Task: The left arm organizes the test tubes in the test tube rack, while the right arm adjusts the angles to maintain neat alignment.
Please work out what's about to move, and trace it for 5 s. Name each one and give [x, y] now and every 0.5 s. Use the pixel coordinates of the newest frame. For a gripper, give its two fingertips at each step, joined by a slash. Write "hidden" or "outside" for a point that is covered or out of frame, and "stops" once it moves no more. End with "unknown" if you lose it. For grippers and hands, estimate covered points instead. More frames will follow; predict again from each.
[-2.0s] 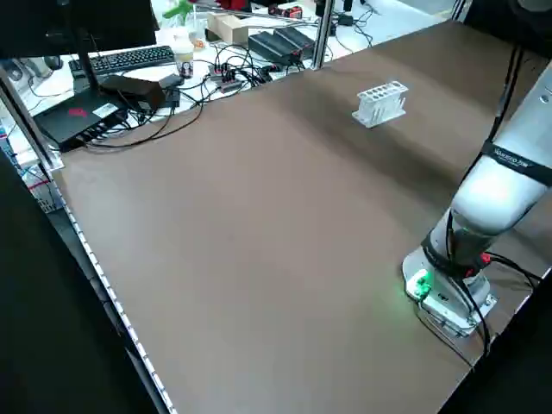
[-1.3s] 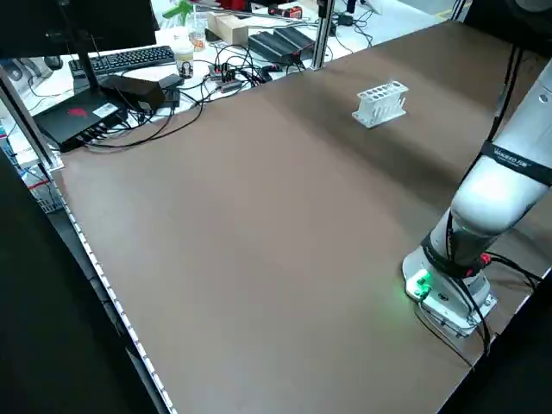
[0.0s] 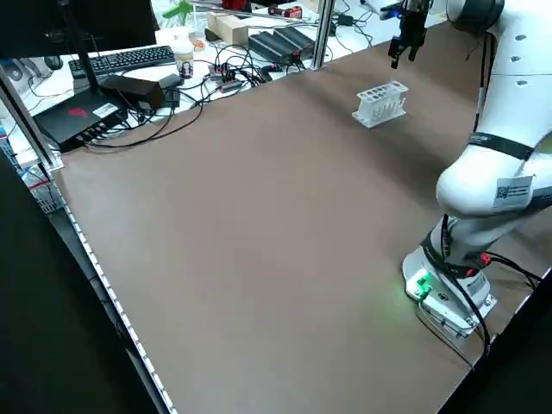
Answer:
left gripper: [394, 68]/[411, 60] [390, 76]/[407, 68] [387, 83]/[402, 76] [388, 86]/[401, 79] [389, 88]/[400, 82] [391, 90]/[399, 85] stops

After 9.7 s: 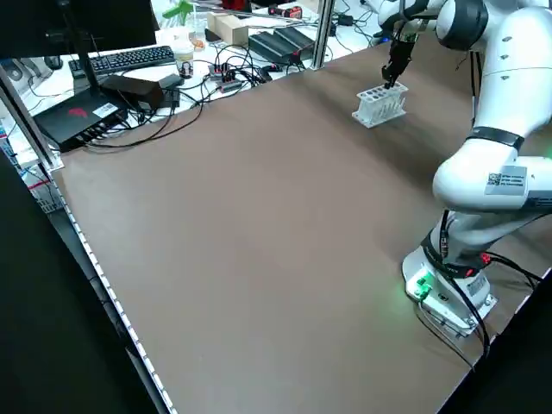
clear test tube: [386, 97] [386, 97] [386, 97] [386, 97] [386, 97] [385, 97] [385, 97] [385, 95] [385, 92] [385, 87] [385, 80]
left gripper: [386, 89]/[392, 85] [386, 89]/[392, 85] [386, 89]/[392, 85] [385, 89]/[391, 85] [384, 88]/[391, 85] [384, 88]/[390, 85] [384, 87]/[390, 85] [385, 85]/[390, 82] [385, 82]/[391, 80] [386, 76]/[391, 74] [386, 68]/[391, 66]

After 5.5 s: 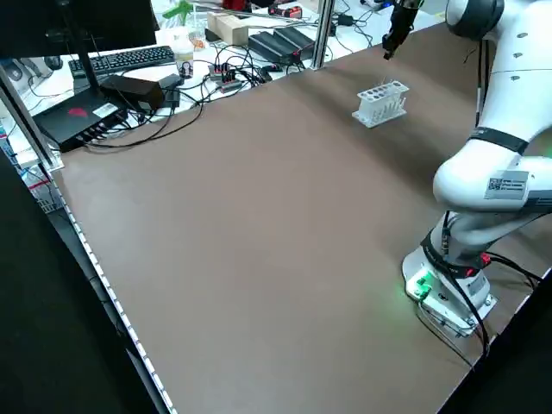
clear test tube: [385, 72] [384, 71] [384, 71] [384, 71] [384, 72] [384, 74] [384, 75] [383, 76] [382, 80] [381, 86] [380, 91]
left gripper: [386, 59]/[392, 57] [385, 59]/[391, 56] [385, 58]/[391, 56] [385, 58]/[391, 56] [385, 60]/[391, 57] [385, 62]/[391, 59] [385, 63]/[391, 61] [384, 64]/[390, 62] [382, 64]/[390, 60] [379, 62]/[390, 56] [370, 54]/[386, 47]

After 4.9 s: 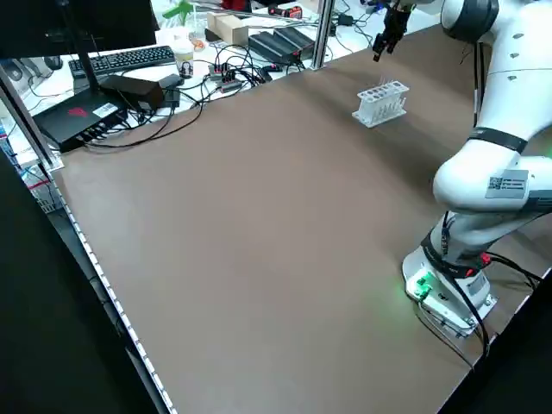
left gripper: [376, 61]/[390, 53] [353, 33]/[376, 28] [332, 9]/[362, 5] [318, 9]/[350, 5] [304, 9]/[338, 5] stops
right gripper: outside outside outside outside [395, 72]/[399, 75] [389, 74]/[393, 76] [383, 75]/[386, 78] [377, 77]/[380, 79] stops

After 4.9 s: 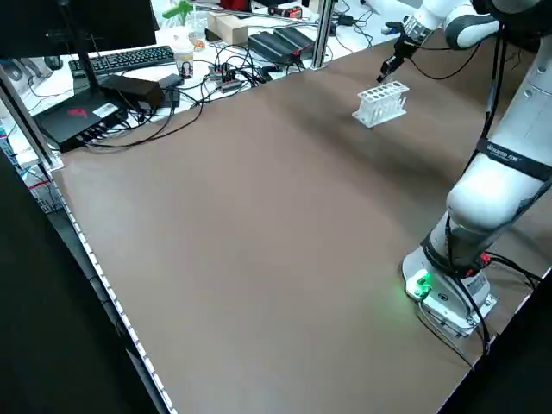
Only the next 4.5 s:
right gripper: [378, 80]/[381, 83] [379, 80]/[383, 83] [385, 74]/[388, 77] [395, 60]/[399, 63] [405, 46]/[409, 48] [411, 38]/[415, 41] outside outside outside outside

